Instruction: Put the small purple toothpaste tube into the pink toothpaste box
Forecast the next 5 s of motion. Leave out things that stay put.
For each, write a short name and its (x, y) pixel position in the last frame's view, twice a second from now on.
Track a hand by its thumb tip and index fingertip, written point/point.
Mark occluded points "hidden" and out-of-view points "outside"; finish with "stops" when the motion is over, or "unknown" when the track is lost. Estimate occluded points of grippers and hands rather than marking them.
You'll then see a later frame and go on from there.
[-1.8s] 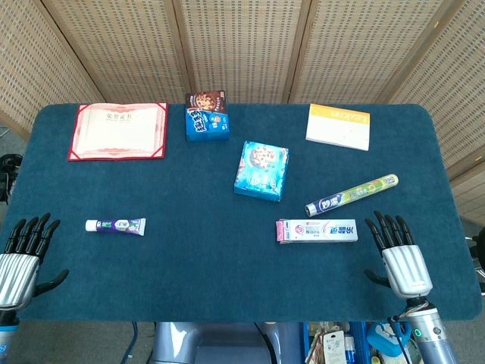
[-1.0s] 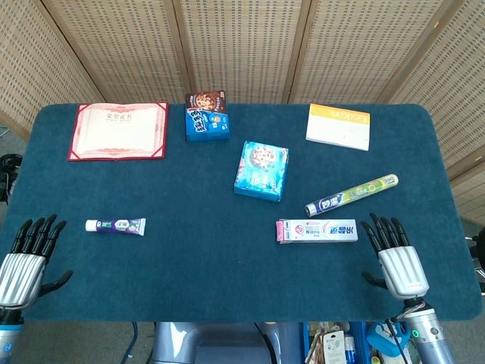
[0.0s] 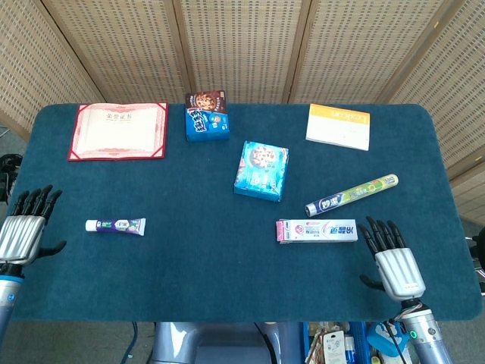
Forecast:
small purple toothpaste tube: (115, 226) (115, 226) (115, 226) (115, 226) (115, 226) (115, 226) (117, 225) (120, 219) (113, 207) (113, 198) (117, 194)
left hand: (64, 243)/(61, 192) (75, 238)/(75, 196) (85, 235)/(88, 202) (92, 235)/(94, 209) (100, 236)/(102, 211) (102, 237)/(104, 214) (105, 235)/(105, 218) (109, 228)/(106, 216) (104, 216)/(99, 204) (104, 207)/(98, 195) (108, 203)/(101, 191)
right hand: (361, 277)/(360, 225) (361, 277)/(360, 225) (361, 277)/(360, 225) (361, 276)/(360, 225) (362, 276)/(362, 224) (363, 275)/(363, 223) (364, 275)/(364, 223) (365, 275)/(364, 224) (362, 276)/(362, 224) (352, 272)/(351, 221) (334, 261)/(327, 211)

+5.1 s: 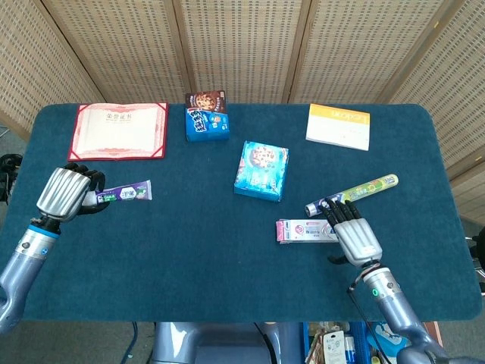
small purple toothpaste tube: (117, 194) (114, 193) (114, 193) (111, 193) (110, 193) (109, 193) (108, 193) (108, 193) (108, 193) (110, 193) (119, 195)
pink and white toothpaste box: (317, 231) (317, 231) (317, 231) (317, 231) (317, 231) (317, 231) (318, 233) (319, 235) (320, 237) (319, 241) (305, 234)
right hand: (329, 258)/(320, 207) (330, 250)/(320, 202) (339, 256)/(336, 209) (331, 254)/(328, 212) (327, 254)/(324, 213) (319, 254)/(318, 214) (318, 252)/(317, 217) (320, 251)/(319, 218) (322, 254)/(322, 221) (317, 255)/(319, 226) (301, 248)/(306, 219)

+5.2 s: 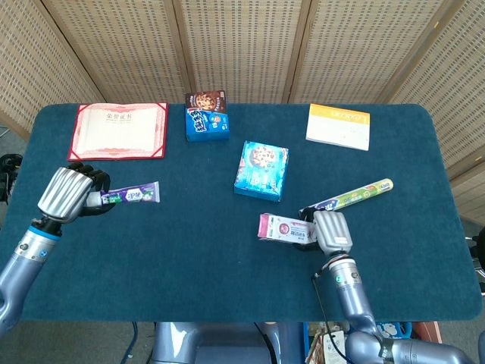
small purple toothpaste tube: (123, 196) (141, 204) (158, 208) (173, 211) (180, 212) (187, 216) (193, 220) (200, 222) (211, 223) (221, 224) (227, 226)
pink and white toothpaste box: (300, 231) (283, 226) (276, 227) (266, 225) (262, 226) (262, 227) (260, 227) (257, 228) (255, 229) (252, 229) (251, 230)
left hand: (114, 204)/(106, 190) (131, 212)/(124, 198) (148, 216)/(141, 202) (162, 219)/(156, 204) (169, 219)/(163, 205) (177, 224)/(170, 209) (183, 228)/(177, 213) (190, 229)/(183, 216) (200, 229)/(193, 216) (210, 230)/(204, 216) (216, 232)/(213, 211)
right hand: (295, 245)/(300, 217) (277, 240)/(287, 212) (270, 242)/(280, 213) (260, 240)/(271, 211) (256, 241)/(267, 212) (255, 242)/(266, 212) (254, 242)/(265, 213) (251, 244)/(261, 214) (249, 244)/(259, 215) stops

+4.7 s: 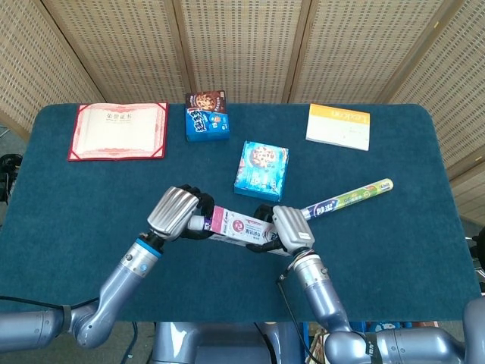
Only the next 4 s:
small purple toothpaste tube: (224, 225) (230, 227) (244, 227) hidden hidden hidden hidden hidden hidden
pink and white toothpaste box: (251, 230) (251, 230) (262, 234) (275, 232) (307, 231) (340, 241) (348, 260) stops
left hand: (213, 231)/(208, 217) (218, 233)/(217, 206) (211, 224)/(221, 199) (185, 225)/(193, 198) (151, 237)/(157, 209) (129, 247)/(133, 219) (121, 247)/(125, 220) (112, 247)/(114, 218) (98, 263)/(97, 218)
right hand: (247, 246)/(256, 215) (246, 245)/(256, 215) (258, 251)/(268, 220) (269, 247)/(280, 217) (299, 244)/(310, 215) (333, 253)/(344, 227) (343, 273)/(351, 246) (339, 280)/(342, 231) (338, 275)/(333, 224)

